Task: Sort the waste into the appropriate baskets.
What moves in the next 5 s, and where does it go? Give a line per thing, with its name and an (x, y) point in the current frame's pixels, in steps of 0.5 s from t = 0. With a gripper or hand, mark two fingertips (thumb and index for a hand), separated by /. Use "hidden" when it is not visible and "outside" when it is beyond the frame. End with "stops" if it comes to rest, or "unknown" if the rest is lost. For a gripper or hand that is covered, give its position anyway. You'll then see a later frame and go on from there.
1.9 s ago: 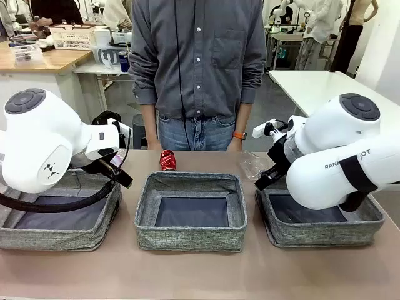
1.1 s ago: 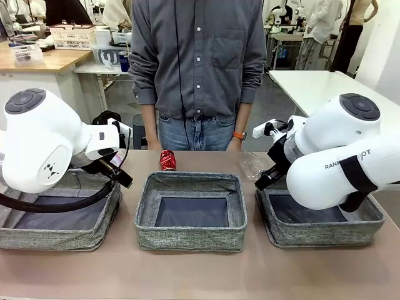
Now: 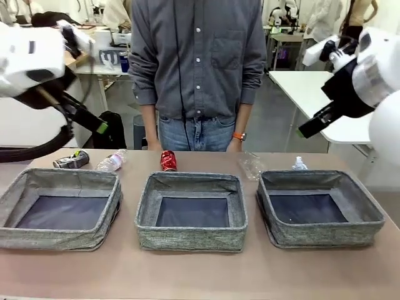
hand on the left: (161, 157)/(155, 166) (160, 157)/(154, 166) (163, 154)/(157, 164) (165, 151)/(160, 162) (140, 138)/(130, 145) (106, 129)/(91, 139) (102, 132)/(86, 144) stops
robot's left gripper: (100, 128)/(75, 107) (129, 141)/(111, 130) (107, 104)/(104, 127) (102, 96)/(98, 124) (100, 97)/(96, 125) (100, 97)/(96, 125) (100, 96)/(96, 124) (90, 103)/(74, 120) (49, 121)/(20, 114) (58, 122)/(29, 116) (70, 139)/(49, 132)
robot's right gripper: (324, 113)/(298, 131) (304, 146)/(284, 149) (318, 128)/(320, 100) (315, 115)/(324, 81) (319, 117)/(328, 84) stops

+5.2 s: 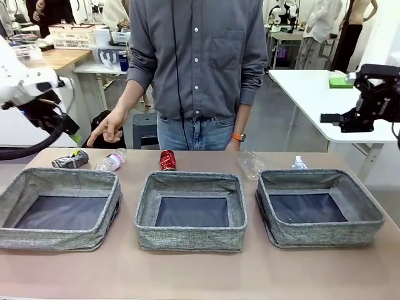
robot's left gripper: (76, 141)/(56, 136) (76, 162)/(57, 159) (83, 166)/(64, 163) (88, 166)/(69, 163) (82, 166)/(76, 165) (80, 165)/(78, 165) (79, 165)/(79, 165) (78, 161)/(77, 161) (60, 136)/(60, 135) (65, 134)/(46, 129) (65, 144)/(48, 138)

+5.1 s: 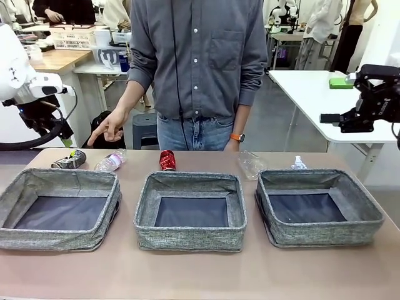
crushed black drink can: (70, 161) (70, 161) (70, 161) (71, 161) (71, 161) (64, 143) (54, 122) (45, 101) (78, 74) (122, 45) (142, 31)
hand on the left: (105, 133)/(89, 145) (105, 133)/(89, 145) (106, 133)/(89, 145) (106, 133)/(89, 145) (106, 133)/(89, 145) (118, 139)/(105, 150) (133, 147)/(124, 157) (149, 154)/(144, 164) (148, 154)/(143, 164) (142, 153)/(138, 163) (145, 152)/(140, 163)
hand on the right: (224, 159)/(228, 168) (224, 159)/(228, 168) (224, 159)/(228, 168) (223, 158)/(228, 168) (223, 158)/(228, 168) (221, 158)/(225, 167) (218, 157)/(222, 166) (214, 156)/(219, 166) (212, 156)/(217, 165) (211, 155)/(215, 165) (214, 156)/(218, 165)
robot's left gripper: (67, 146)/(48, 139) (75, 156)/(56, 150) (77, 168)/(59, 162) (78, 169)/(65, 165) (75, 167)/(70, 166) (77, 167)/(68, 165) (60, 138)/(50, 135) (52, 100)/(47, 99) (58, 101)/(49, 100) (145, 52)/(129, 54) (165, 30)/(149, 32)

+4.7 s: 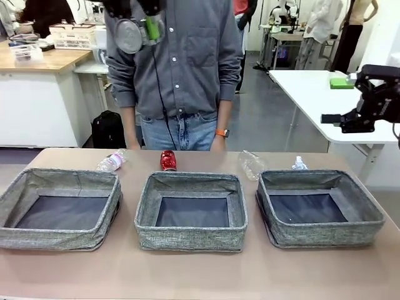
crushed black drink can: (139, 34) (144, 29) (149, 24) (150, 22) (149, 22) (151, 22) (157, 29) (163, 36) (186, 119) (181, 164) (194, 176)
hand on the left: (140, 152)/(136, 163) (148, 153)/(143, 163) (156, 154)/(151, 164) (159, 154)/(154, 164) (164, 148)/(157, 158) (189, 135)/(179, 151) (191, 139)/(179, 157) (192, 143)/(179, 163) stops
hand on the right: (210, 155)/(214, 164) (217, 156)/(221, 165) (223, 157)/(227, 166) stops
robot's left gripper: (156, 38)/(140, 40) (166, 28)/(149, 31) (166, 29)/(149, 31) (166, 29)/(149, 31) (166, 29)/(149, 31) (166, 29)/(149, 31) (166, 29)/(149, 31) (182, 44)/(165, 47) (196, 120)/(180, 121) (191, 161)/(175, 160) (204, 174)/(189, 173)

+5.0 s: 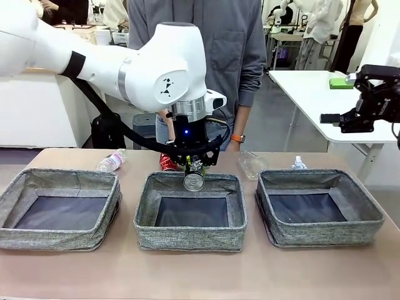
crushed black drink can: (194, 176) (193, 197) (193, 214) stops
hand on the left: (191, 144)/(179, 163) (189, 143)/(178, 162) (188, 140)/(177, 156) (183, 133)/(174, 142) (165, 143)/(158, 153) (147, 153)/(142, 164) (150, 154)/(145, 164) (156, 154)/(150, 164) (161, 154)/(155, 164) stops
hand on the right: (224, 159)/(229, 168) (224, 159)/(229, 168) (224, 159)/(229, 168) (222, 159)/(226, 168) (216, 157)/(220, 167) (209, 156)/(214, 166) (214, 157)/(218, 166) (216, 153)/(221, 160) (218, 147)/(224, 153) (222, 137)/(233, 149) (225, 127)/(241, 144)
robot's left gripper: (204, 174)/(189, 173) (209, 171)/(184, 169) (213, 167)/(180, 165) (202, 104)/(174, 119) (130, 93)/(112, 121) (118, 99)/(105, 130) stops
robot's right gripper: (319, 118)/(328, 85) (319, 118)/(328, 85) (319, 118)/(328, 85) (319, 118)/(328, 85) (319, 118)/(328, 85) (319, 118)/(328, 85) (319, 118)/(328, 85) (319, 118)/(328, 85) (319, 118)/(328, 85) (319, 121)/(325, 90) (300, 133)/(281, 130)

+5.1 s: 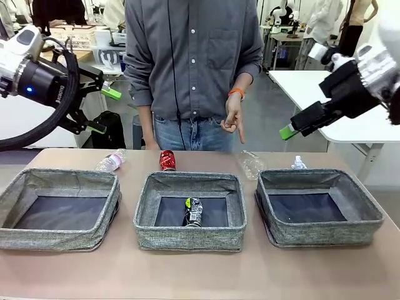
clear unlabeled plastic bottle: (252, 165) (252, 165) (252, 165) (252, 165) (252, 165) (252, 165) (252, 165) (253, 165) (254, 165) (264, 152) (291, 135)
hand on the right: (226, 125)/(243, 143) (227, 126)/(245, 144) (227, 125)/(244, 143) (227, 126)/(244, 144) (225, 126)/(242, 143) (224, 125)/(241, 143) (223, 125)/(240, 143) (223, 126)/(239, 144) (222, 126)/(238, 144) (220, 123)/(234, 141) (226, 150)/(232, 161)
robot's right gripper: (300, 134)/(281, 135) (317, 144)/(291, 151) (270, 136)/(247, 140) (266, 139)/(244, 144) (260, 151)/(239, 155) (261, 159)/(241, 163) (258, 164)/(240, 168) (255, 166)/(244, 168) (256, 165)/(244, 167) (269, 150)/(255, 153) (301, 127)/(283, 127)

